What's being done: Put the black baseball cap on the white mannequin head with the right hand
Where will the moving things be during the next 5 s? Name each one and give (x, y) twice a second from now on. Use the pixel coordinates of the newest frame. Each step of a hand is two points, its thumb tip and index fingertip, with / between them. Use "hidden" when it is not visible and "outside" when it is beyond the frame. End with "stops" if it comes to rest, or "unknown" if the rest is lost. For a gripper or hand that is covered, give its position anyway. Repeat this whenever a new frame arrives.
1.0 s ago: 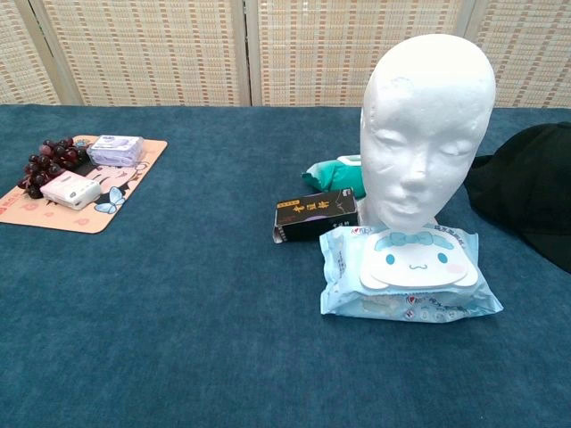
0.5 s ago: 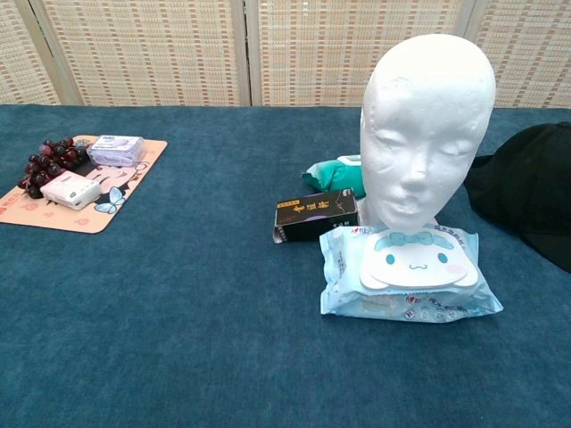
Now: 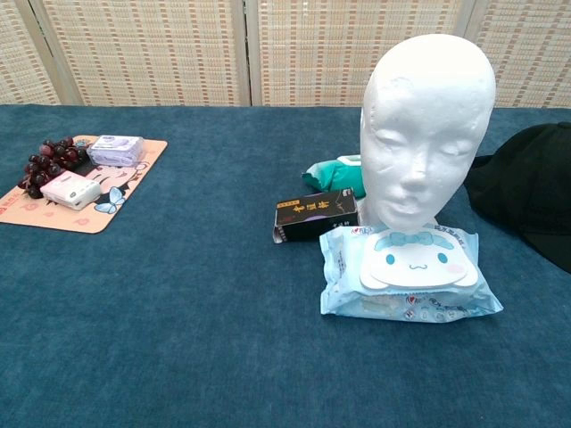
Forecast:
black baseball cap: (548, 189) (548, 189) (548, 189) (548, 189) (548, 189) (547, 187) (539, 175) (529, 151) (526, 128) (538, 122) (542, 115)

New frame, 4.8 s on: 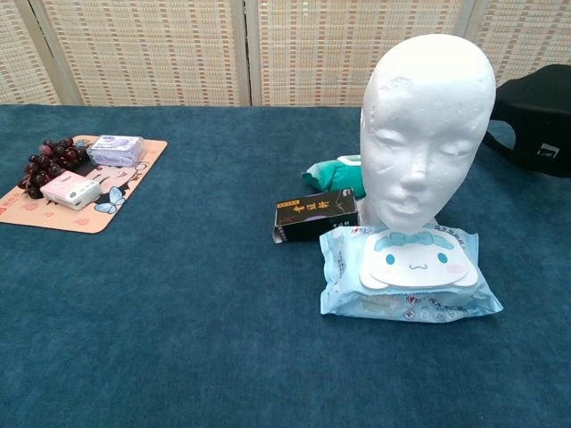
black baseball cap: (539, 120) (546, 106) (545, 86) (509, 45) (468, 27) (453, 24) (445, 37) (439, 67) (434, 111) (435, 123) (436, 123)
right five-fingered robot hand: outside outside outside (555, 8)/(569, 0) (518, 0)/(555, 0) (517, 14)/(558, 0) (519, 61)/(559, 40) (510, 123)/(547, 103) (492, 189)/(521, 172) (505, 227)/(503, 193) (548, 225)/(482, 136)

